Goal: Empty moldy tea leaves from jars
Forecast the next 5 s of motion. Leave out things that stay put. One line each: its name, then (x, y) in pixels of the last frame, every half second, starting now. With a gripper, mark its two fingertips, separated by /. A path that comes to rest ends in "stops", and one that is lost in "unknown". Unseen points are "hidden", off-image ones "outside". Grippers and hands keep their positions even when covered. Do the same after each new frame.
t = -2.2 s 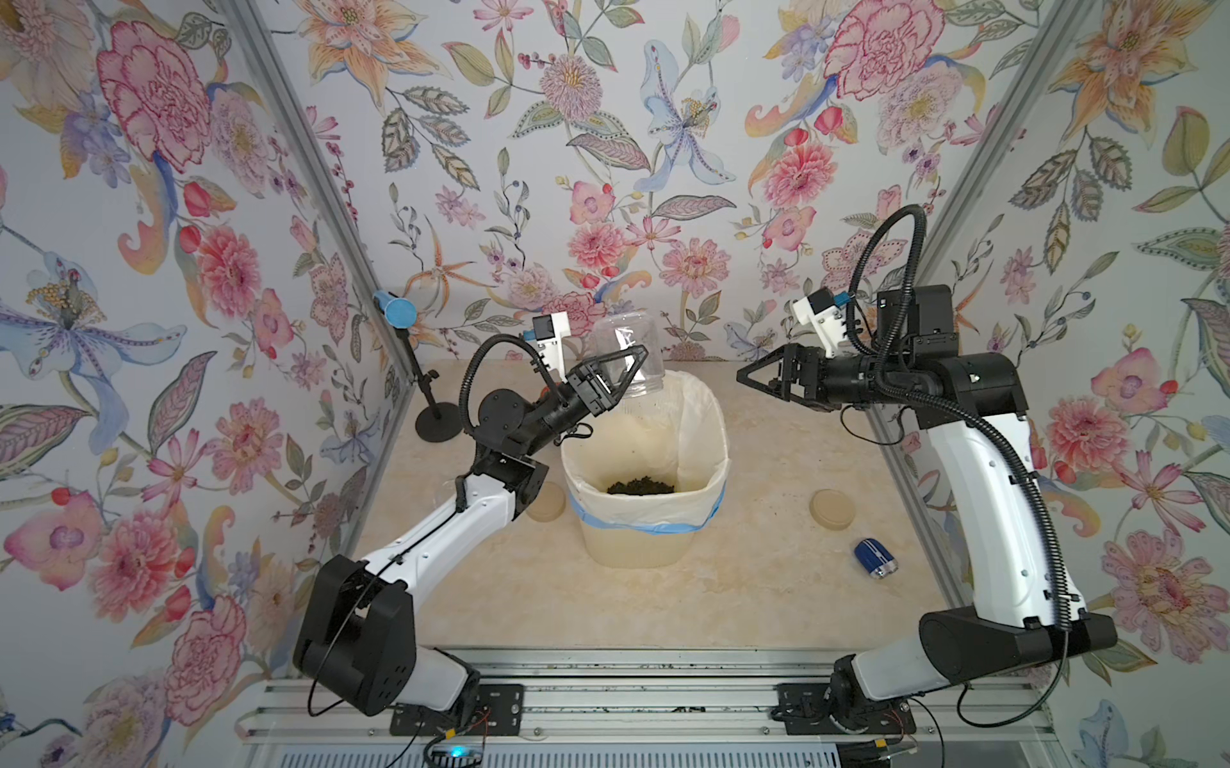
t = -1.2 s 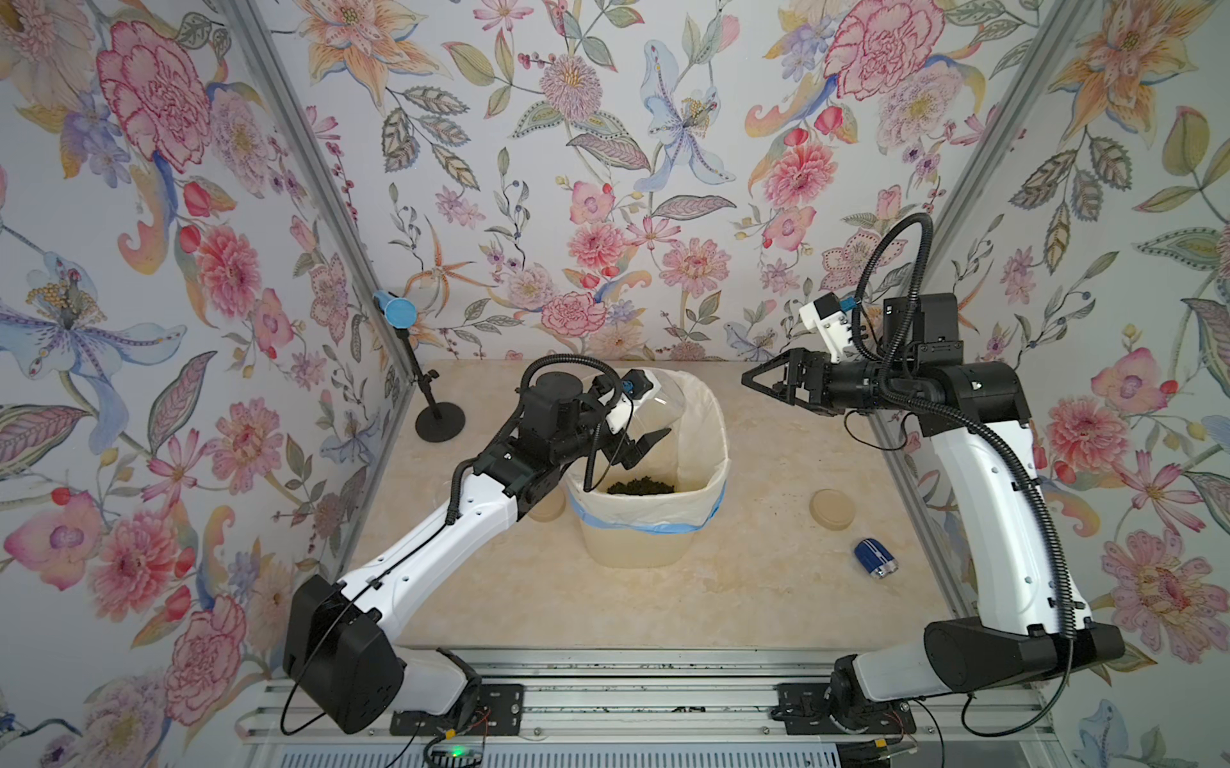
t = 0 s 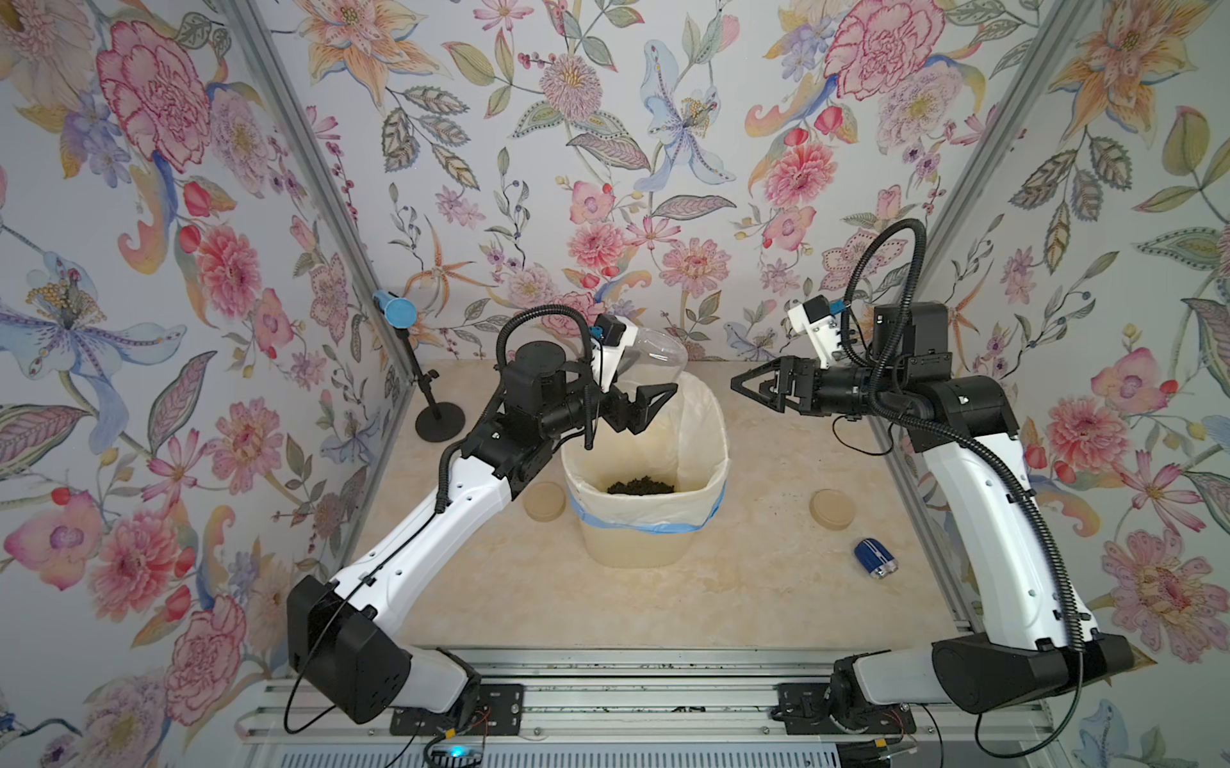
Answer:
empty clear jar: (650, 359) (659, 355) (680, 361) (688, 365) (688, 364) (695, 359) (730, 350) (776, 340) (820, 331) stops
robot's left gripper: (640, 357)/(675, 386) (648, 356)/(683, 391) (674, 367)/(706, 408) (683, 367)/(713, 409) (683, 352)/(719, 400) (616, 359)/(664, 391) (662, 368)/(700, 355) (728, 349)/(753, 320) (777, 355)/(792, 324) (795, 346)/(795, 315) (803, 349)/(810, 316)
robot's right gripper: (732, 384)/(759, 389) (697, 379)/(722, 379) (685, 369)/(709, 370) (677, 373)/(699, 374) (687, 368)/(706, 376) (692, 351)/(708, 364) (732, 327)/(747, 345) (797, 315)/(805, 339) (838, 311)/(838, 337) (850, 308)/(846, 333) (835, 312)/(831, 334)

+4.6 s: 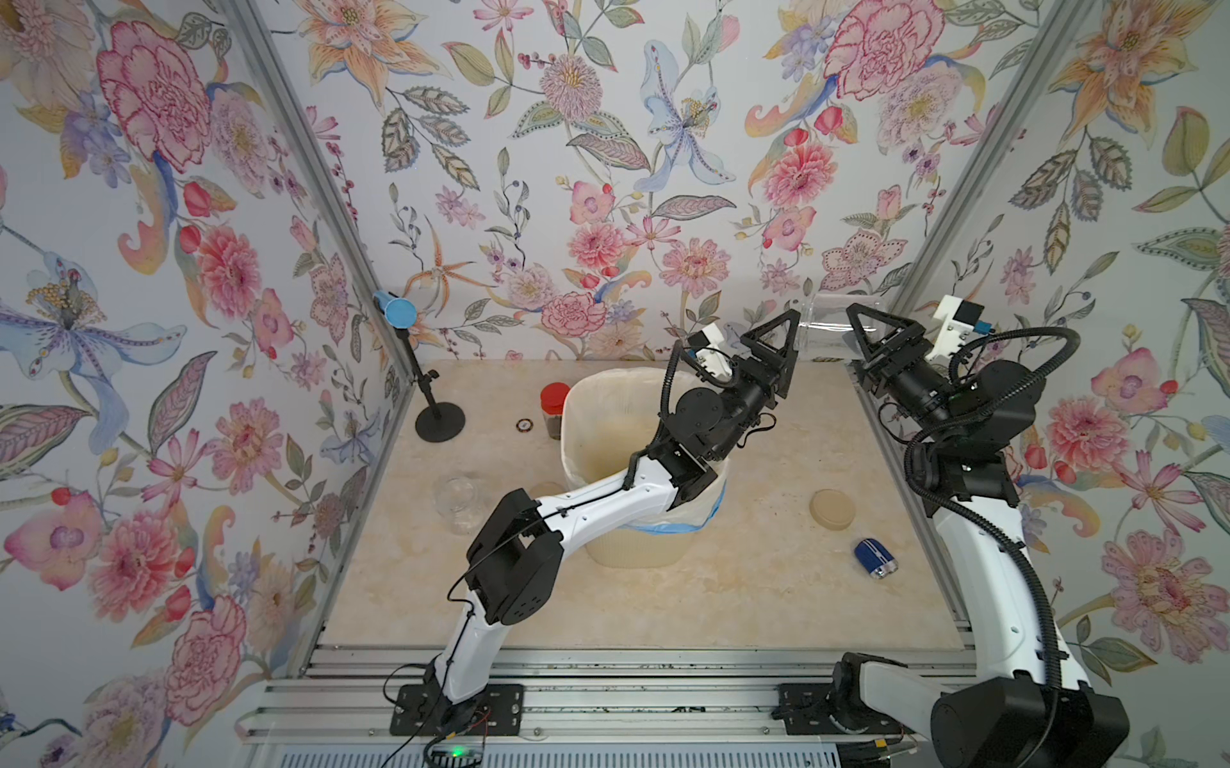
empty clear jar: (830, 328) (823, 332) (823, 336) (806, 337) (764, 336) (667, 325) (524, 328) (483, 369) hidden hidden hidden
robot's left gripper: (797, 345)/(797, 314) (805, 345)/(812, 312) (812, 328)/(819, 298) (804, 326)/(811, 297) (760, 331)/(777, 303) (662, 317)/(679, 287) (476, 315)/(493, 281) (444, 371)/(485, 346) (447, 402)/(489, 383) (460, 426)/(497, 408) (457, 422)/(492, 404)
robot's right gripper: (851, 308)/(847, 332) (830, 313)/(826, 335) (832, 318)/(827, 338) (825, 317)/(821, 338) (814, 317)/(814, 341) (821, 316)/(821, 339) (814, 331)/(814, 354) (814, 340)/(814, 363) (820, 348)/(821, 371) (823, 356)/(824, 380) (824, 359)/(824, 381)

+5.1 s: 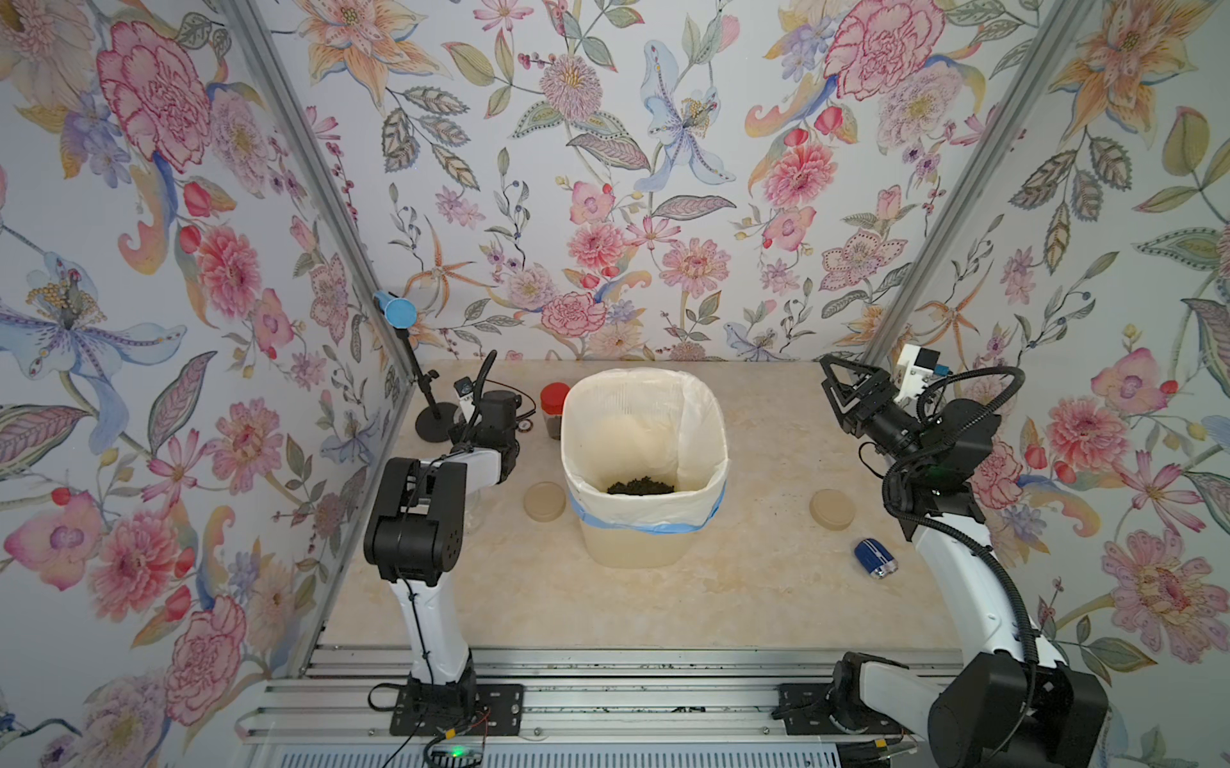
cream bin with liner: (646, 467) (646, 467) (646, 467) (646, 467) (646, 467) (646, 467) (649, 465) (656, 462) (672, 455) (712, 444) (714, 443)
robot's left gripper: (454, 426)/(489, 407) (455, 409)/(489, 392) (461, 409)/(494, 393) (462, 410)/(495, 394) (455, 403)/(495, 385) (447, 394)/(490, 374) (453, 381)/(502, 360) (457, 384)/(507, 365) (473, 386)/(521, 372) (516, 396)/(562, 393) (529, 407)/(574, 407)
robot's right gripper: (824, 359)/(824, 381) (824, 360)/(825, 382) (823, 360)/(824, 383) (820, 362)/(821, 385) (744, 368)/(762, 389) (713, 400)/(740, 408) (692, 425)/(713, 425) (705, 416)/(709, 415) (735, 408)/(738, 408) (786, 401)/(789, 401) (759, 402)/(807, 411)

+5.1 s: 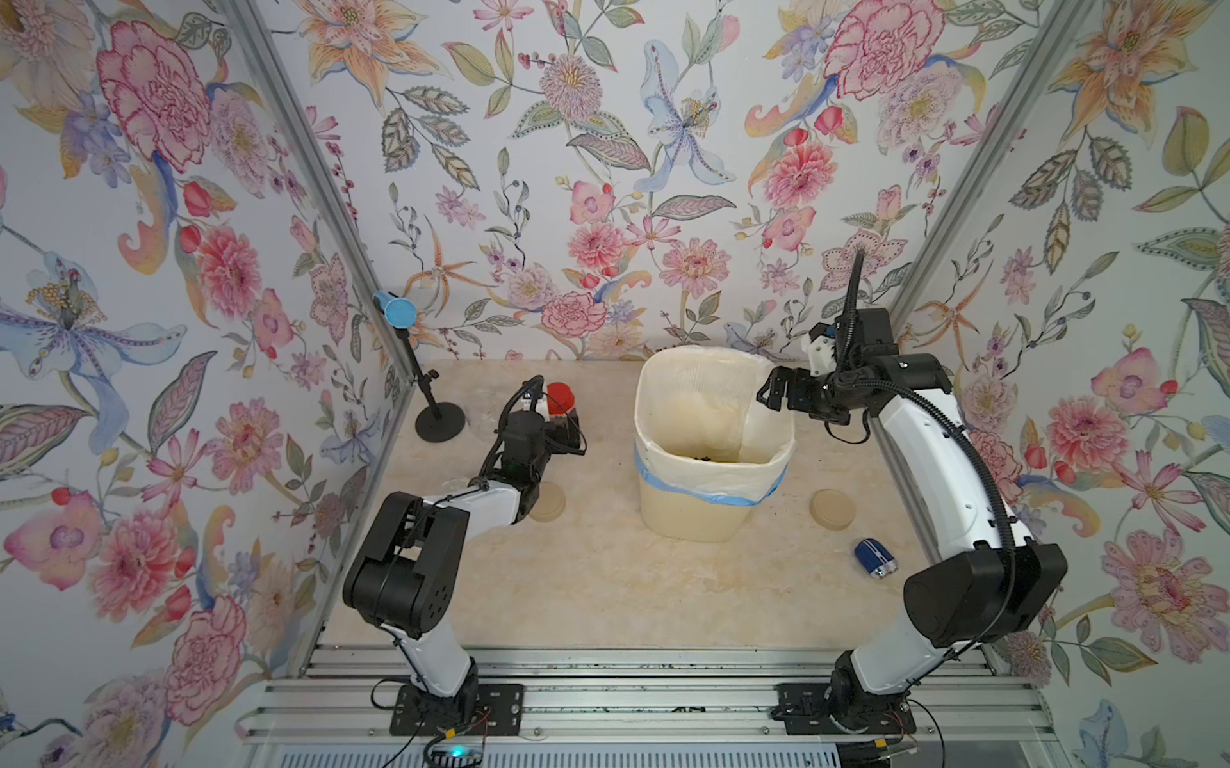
clear jar with tea leaves: (559, 417) (559, 417) (559, 417) (559, 417) (559, 417) (559, 417) (565, 396) (572, 370) (632, 362) (713, 371) (736, 378)
red jar lid: (557, 397) (557, 397) (557, 397) (557, 397) (557, 397) (557, 397) (559, 375) (562, 347) (616, 334) (692, 334) (715, 342)
robot's left gripper: (530, 410)/(575, 411) (539, 425)/(582, 428) (542, 412)/(585, 413) (541, 408)/(583, 406) (542, 410)/(574, 407) (543, 410)/(574, 408) (539, 382)/(573, 384) (547, 353)/(583, 368) (613, 340)/(640, 357) (700, 353)/(721, 364) (726, 366)/(745, 370)
robot's right gripper: (758, 397)/(805, 407) (774, 368)/(814, 384) (785, 362)/(818, 381) (794, 360)/(824, 381) (795, 359)/(824, 381) (795, 358)/(824, 380) (794, 352)/(822, 374) (749, 358)/(777, 366) (733, 410)/(766, 389) (725, 429)/(762, 392) (728, 424)/(775, 382)

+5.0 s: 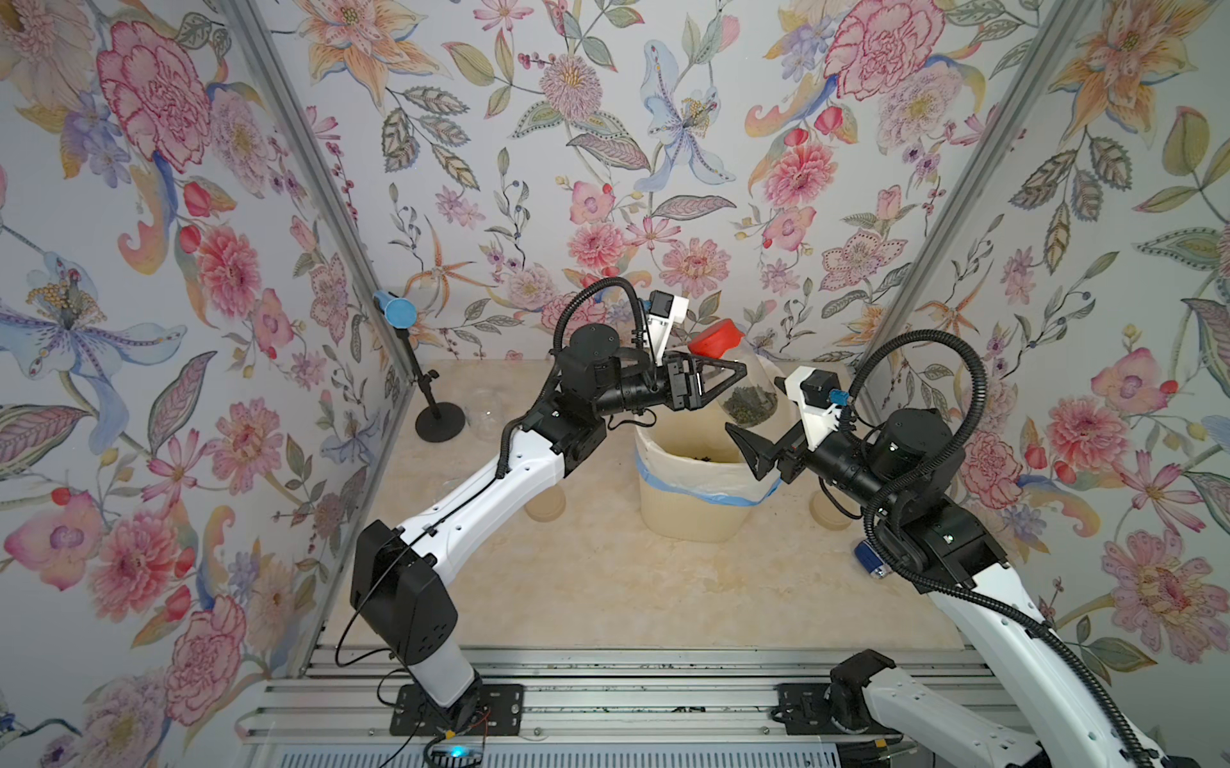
red jar lid: (715, 342) (723, 342) (726, 348) (726, 355) (726, 355) (724, 357) (732, 357) (740, 354) (746, 351) stops
robot's left gripper: (726, 366)/(745, 370) (735, 369)/(752, 372) (735, 376)/(756, 383) (730, 378)/(755, 389) (729, 376)/(755, 388) (723, 380)/(750, 394) (723, 377)/(751, 392) (728, 374)/(761, 395) (731, 375)/(760, 397) (713, 367)/(742, 387) (650, 350)/(687, 365)
robot's right gripper: (728, 424)/(775, 382) (722, 414)/(771, 375) (722, 401)/(771, 364) (719, 406)/(759, 376) (718, 408)/(760, 375) (713, 413)/(753, 381) (716, 410)/(749, 385) (727, 406)/(760, 382) (730, 402)/(763, 379) stops

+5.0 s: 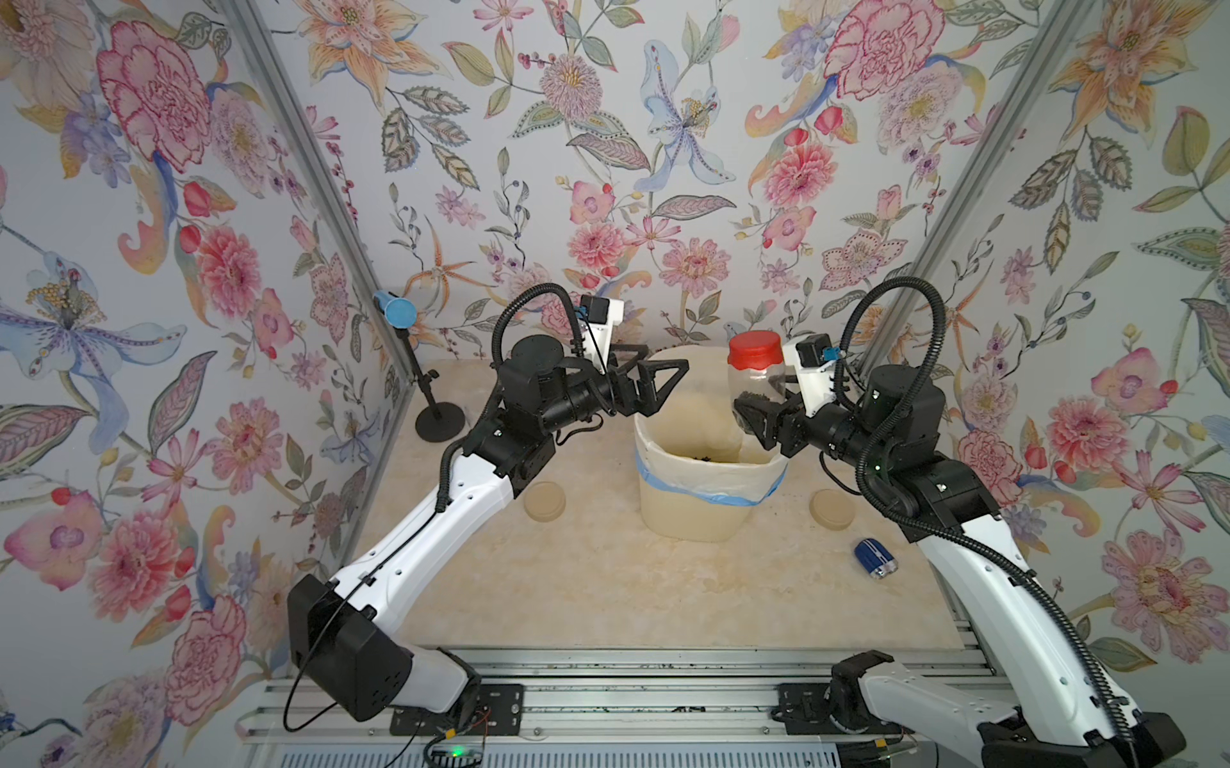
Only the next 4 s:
clear jar with tea leaves: (757, 388) (751, 391) (746, 395) (738, 399) stops
red jar lid: (755, 351) (749, 355) (742, 359) (734, 364) (726, 369) (725, 370) (726, 369) (721, 365) (715, 354)
robot's left gripper: (649, 350)/(687, 364) (691, 350)/(713, 366) (706, 348)/(720, 367) (714, 343)/(727, 363) (730, 353)/(741, 372) (736, 358)/(743, 371) (735, 354)/(745, 366) (724, 350)/(743, 356) (714, 348)/(736, 349)
robot's right gripper: (737, 402)/(769, 381) (735, 404)/(766, 383) (728, 408)/(757, 387) (719, 416)/(745, 394) (715, 422)/(739, 400) (713, 426)/(737, 404) (715, 422)/(744, 401) (716, 414)/(752, 392) (714, 409)/(752, 386)

